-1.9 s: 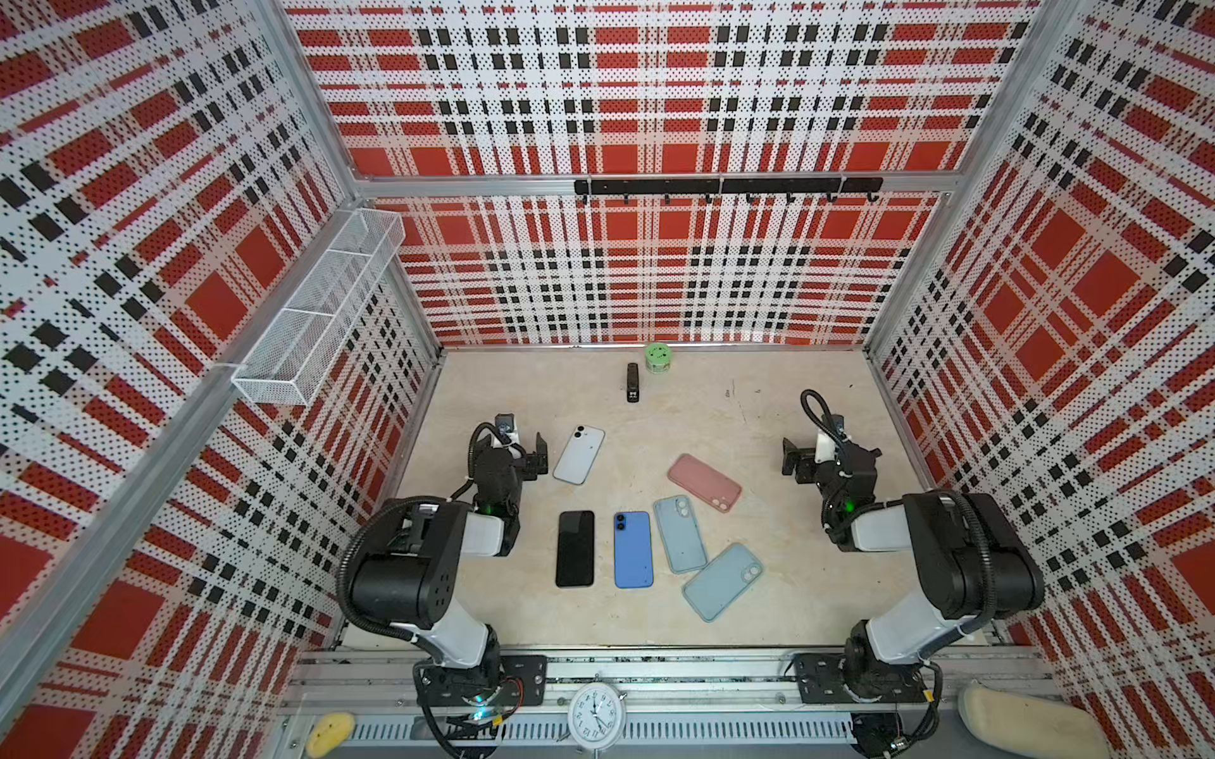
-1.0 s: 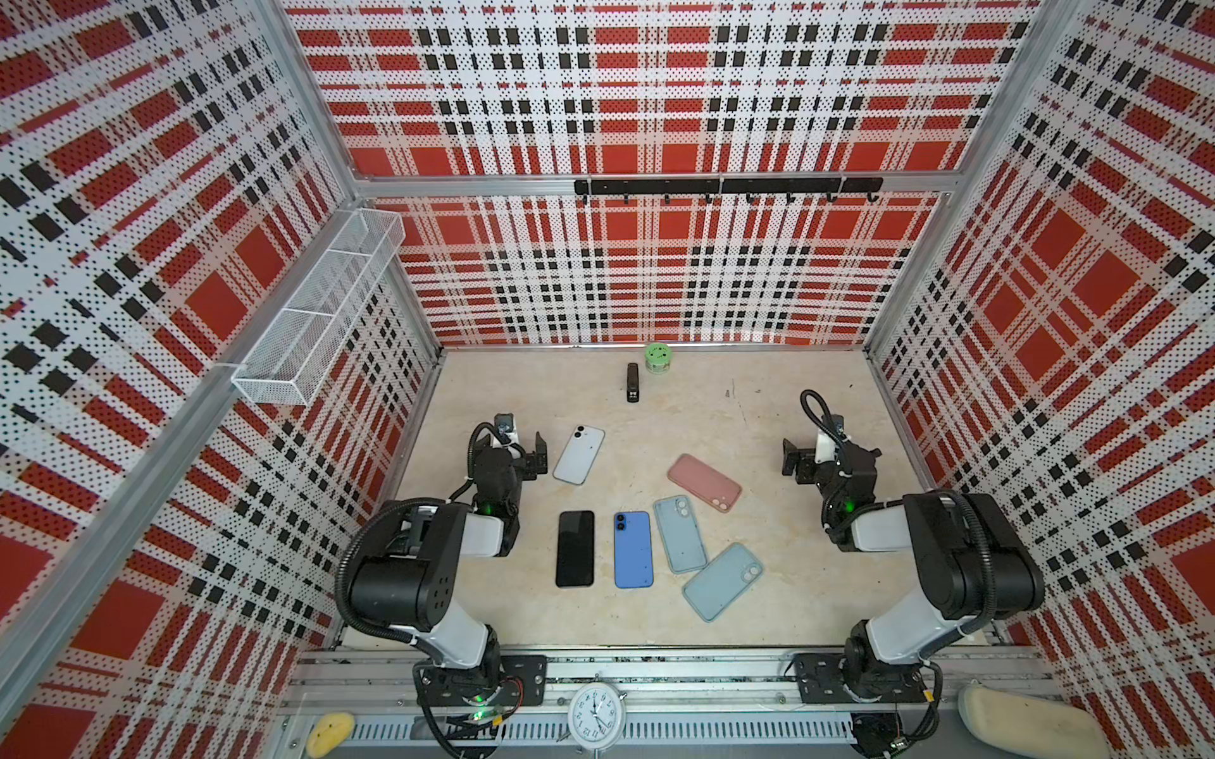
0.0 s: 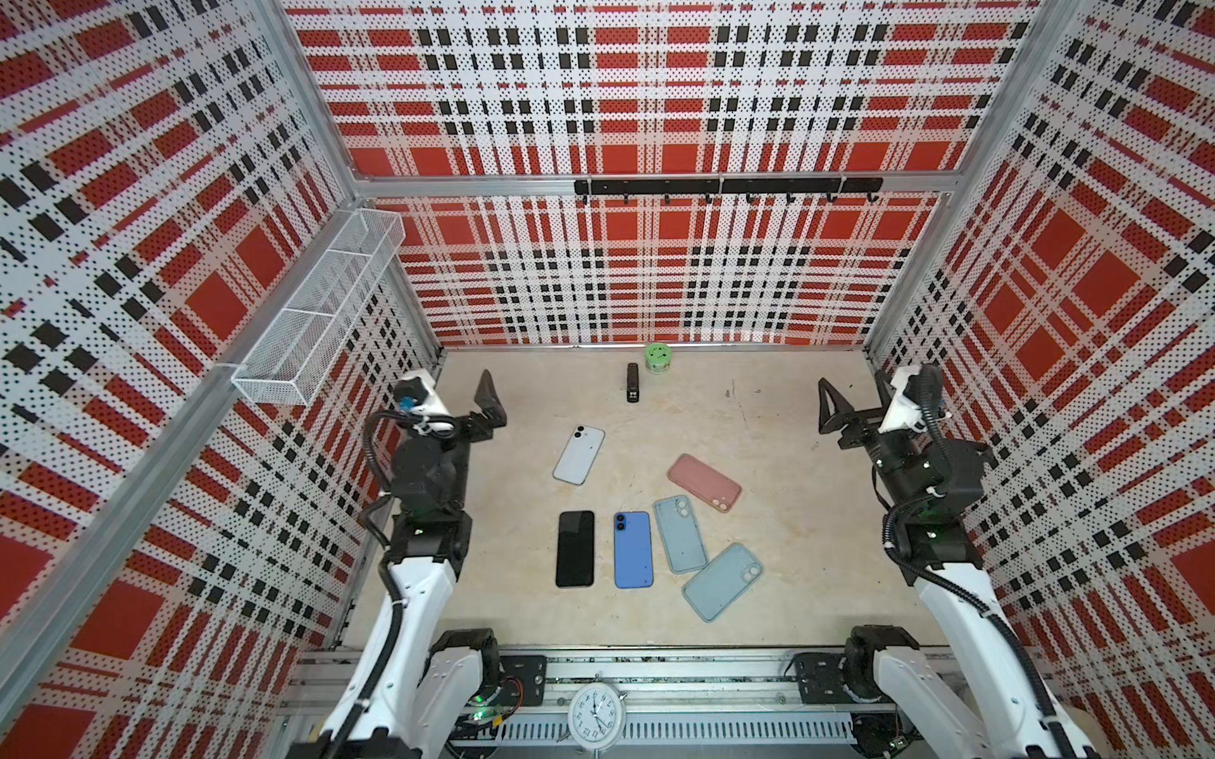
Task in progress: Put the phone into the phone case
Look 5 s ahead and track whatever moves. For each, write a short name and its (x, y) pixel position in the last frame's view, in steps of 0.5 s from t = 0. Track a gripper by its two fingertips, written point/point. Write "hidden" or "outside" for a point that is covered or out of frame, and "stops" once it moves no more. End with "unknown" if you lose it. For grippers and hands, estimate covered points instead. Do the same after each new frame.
blue phone: (632, 548) (632, 548) (632, 548) (632, 548) (632, 548) (632, 548) (632, 548) (632, 548) (632, 548) (632, 548) (628, 518)
robot's left gripper: (428, 383)/(481, 370) (541, 447)/(569, 425) (595, 529)/(639, 520) (592, 535)/(627, 513) (595, 564)/(625, 539) (598, 564)/(624, 538) (587, 566)/(610, 537) (579, 568)/(601, 538) (564, 563)/(587, 531) (548, 551)/(571, 518) (543, 540)/(567, 505)
robot's right gripper: (821, 381)/(870, 374) (788, 420)/(811, 435) (719, 506)/(755, 511) (653, 543)/(695, 544) (643, 541)/(679, 554) (633, 533)/(668, 550) (620, 539)/(654, 556) (646, 541)/(685, 556) (616, 556)/(657, 557) (599, 591)/(637, 593) (602, 541)/(638, 553)

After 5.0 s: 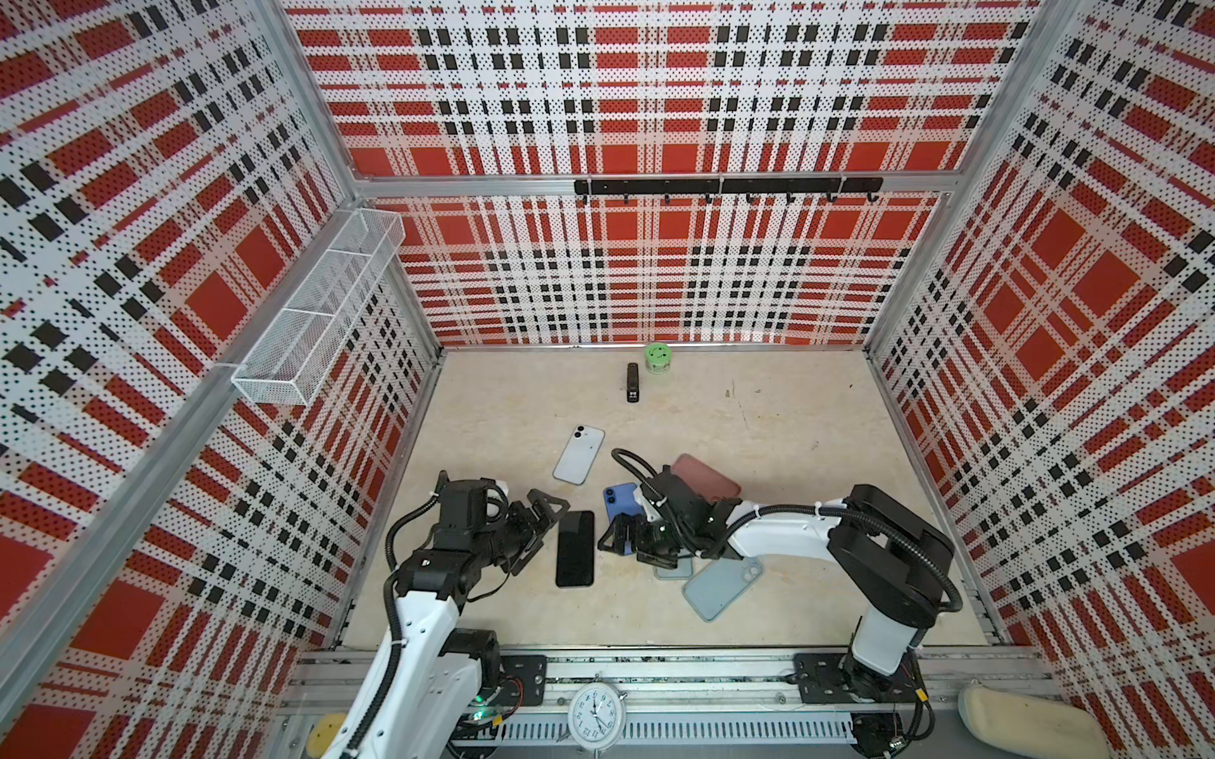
blue phone: (628, 518) (617, 491) (617, 491) (616, 493) (611, 501) (609, 503) (609, 503) (611, 499) (613, 495) stops
robot's left gripper: (543, 540)/(567, 505) (542, 492)/(570, 459) (567, 481)/(595, 449) (533, 495)/(561, 459) (516, 501)/(544, 464) (541, 491)/(574, 462) (561, 497)/(590, 467) (570, 490)/(598, 463) (578, 487)/(604, 464) (580, 488)/(605, 465) (588, 497)/(613, 472)
robot's right gripper: (602, 541)/(638, 553) (617, 476)/(650, 495) (620, 447)/(653, 464) (604, 446)/(635, 458) (572, 471)/(604, 478) (596, 480)/(631, 488) (611, 498)/(646, 510) (614, 495)/(646, 509) (615, 489)/(644, 506) (617, 459)/(645, 478) (624, 463)/(654, 479)

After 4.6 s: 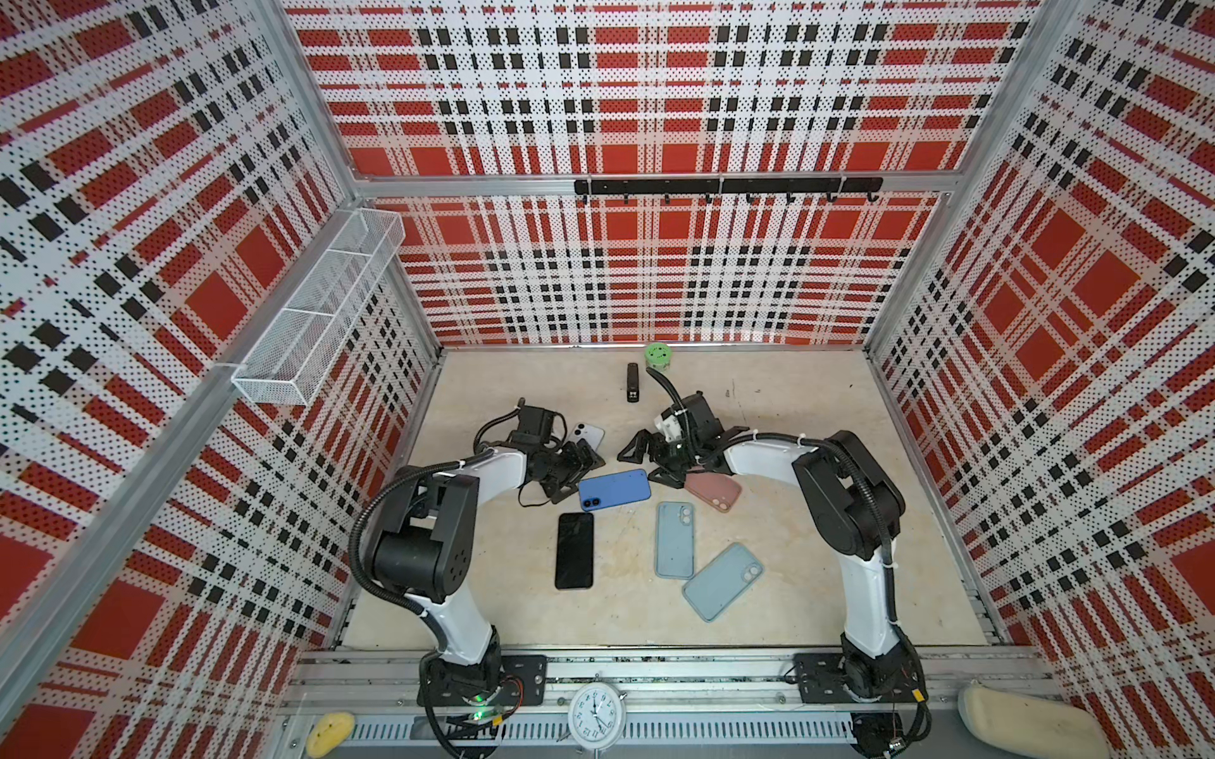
robot's left gripper: (581, 489)/(606, 465) (588, 501)/(613, 475) (590, 500)/(613, 476) (595, 492)/(613, 468) (612, 468)/(626, 446) (576, 495)/(600, 473) (584, 498)/(606, 476) (585, 494)/(606, 473) (585, 492)/(604, 472) (585, 488)/(602, 469) (605, 481)/(620, 463)

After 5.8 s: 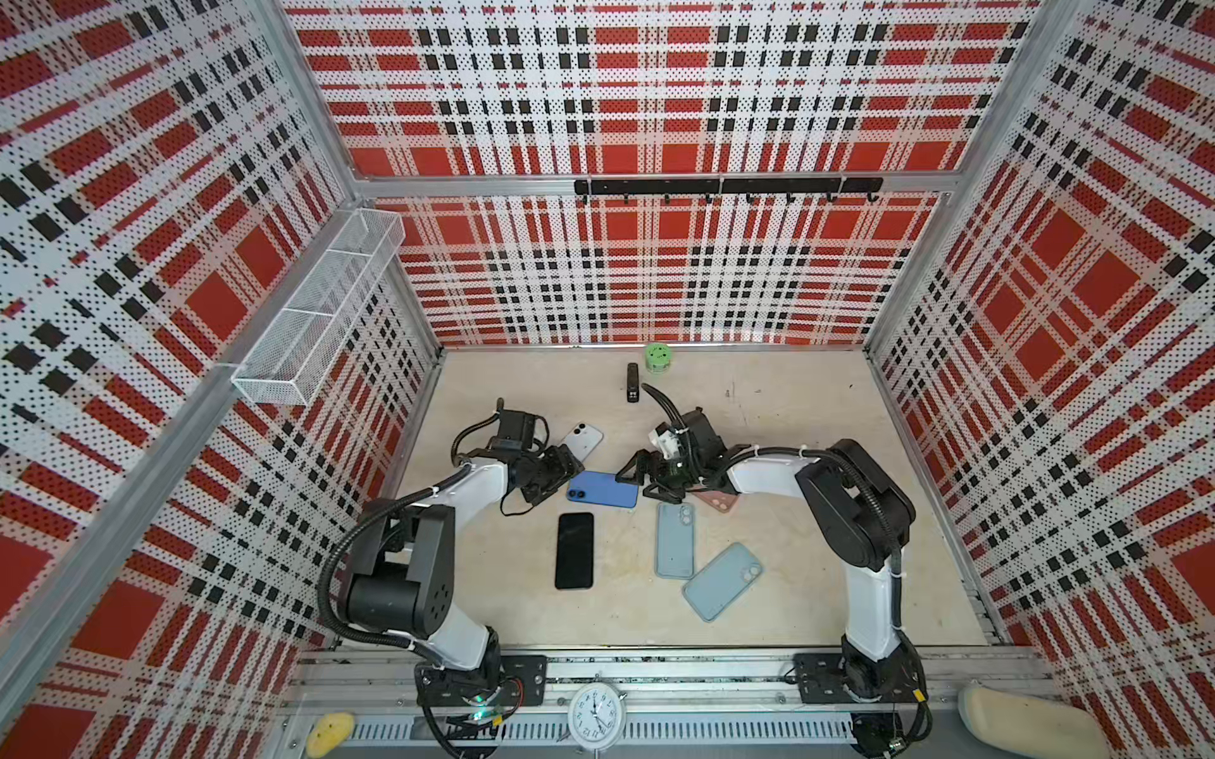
blue phone: (604, 490) (605, 487) (606, 486) (606, 486) (618, 483) (624, 480) (626, 478) (626, 479) (623, 478) (616, 470) (612, 463)
robot's left gripper: (559, 488)/(584, 470) (569, 489)/(593, 471) (574, 484)/(597, 467) (574, 482)/(596, 464) (579, 483)/(600, 465) (590, 489)/(611, 471) stops
robot's right gripper: (618, 478)/(644, 492) (615, 472)/(640, 486) (617, 467)/(638, 480) (620, 468)/(638, 481) (614, 449)/(628, 460) (616, 455)/(631, 466) (630, 446)/(656, 455) (630, 460)/(660, 468) (629, 458)/(653, 468) (627, 443)/(644, 451) (613, 452)/(626, 459)

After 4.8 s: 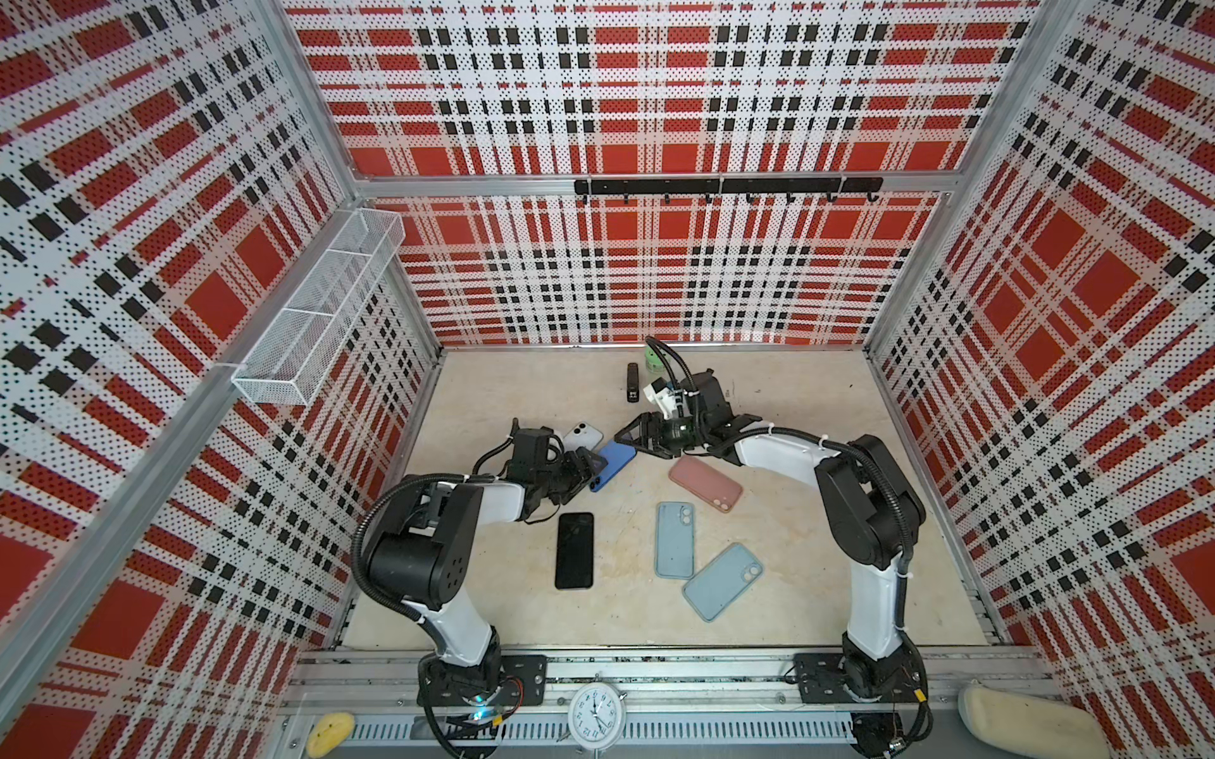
blue phone: (611, 463) (613, 464) (615, 465) (643, 431) (678, 389) (685, 398) (693, 408) (690, 408) (681, 408) (680, 391) (699, 431)
robot's left gripper: (589, 482)/(607, 465) (590, 484)/(608, 466) (589, 484)/(607, 466) (580, 466)/(599, 444) (620, 408)/(635, 396) (667, 421)/(677, 416) (675, 410)/(678, 407) (679, 415)/(680, 414) (665, 404)/(667, 404) (668, 396)/(670, 400) (694, 431)/(694, 436)
robot's right gripper: (614, 441)/(628, 448) (616, 454)/(625, 458) (627, 459)/(629, 460) (646, 435)/(647, 436) (700, 390)/(700, 391) (707, 411)/(707, 412) (720, 408)/(720, 409) (722, 414)/(721, 414) (739, 395)/(748, 402) (770, 400)/(790, 413) (763, 415)/(779, 433)

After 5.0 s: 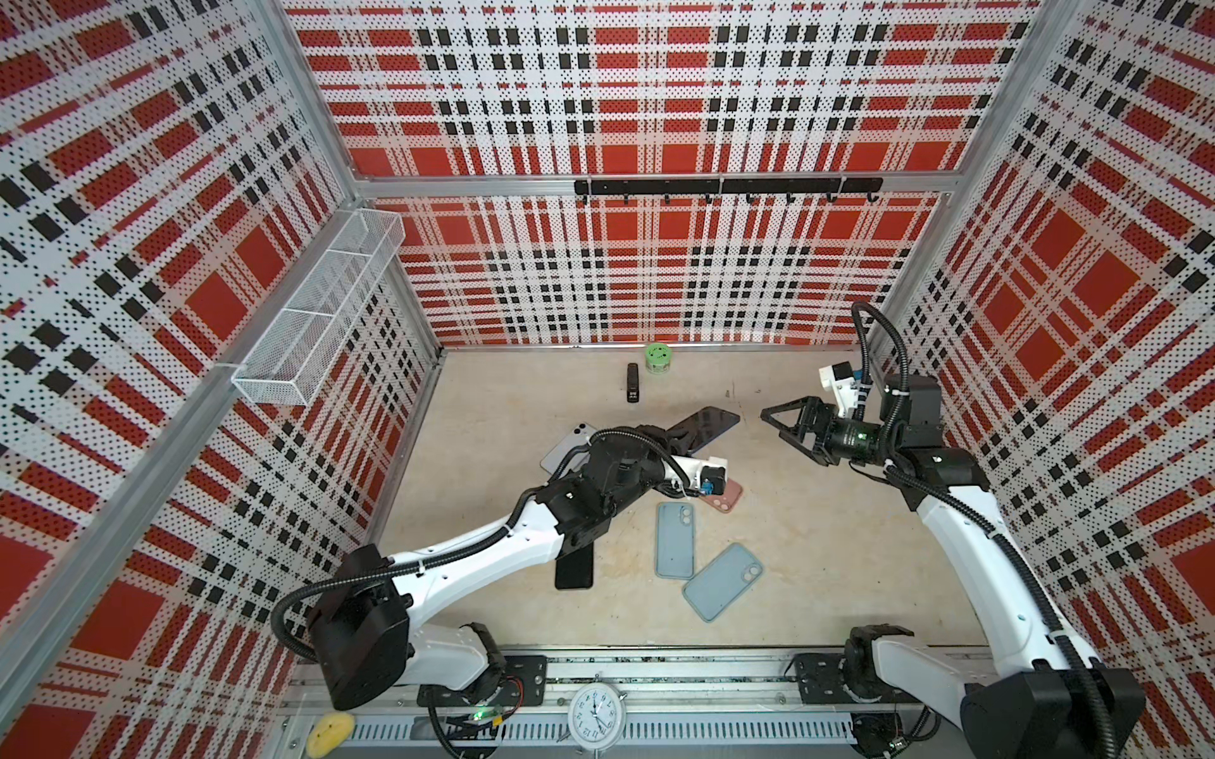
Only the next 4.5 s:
blue phone: (699, 431) (710, 435) (715, 436) (719, 434) (722, 432) (733, 408) (742, 381) (740, 376) (736, 382) (730, 386)
robot's left gripper: (694, 431)/(694, 436) (705, 438)/(705, 442) (713, 439)/(713, 444) (716, 438)/(716, 442) (720, 437)/(719, 440) (692, 410)/(705, 447) (619, 374)/(643, 384) (712, 419)/(712, 409) (717, 413)/(717, 406) (718, 407)/(718, 405)
robot's right gripper: (763, 415)/(779, 433) (756, 412)/(763, 433) (750, 402)/(749, 417) (739, 411)/(738, 424) (739, 413)/(739, 416) (759, 386)/(758, 388) (771, 360)/(770, 361) (760, 362)/(760, 363) stops

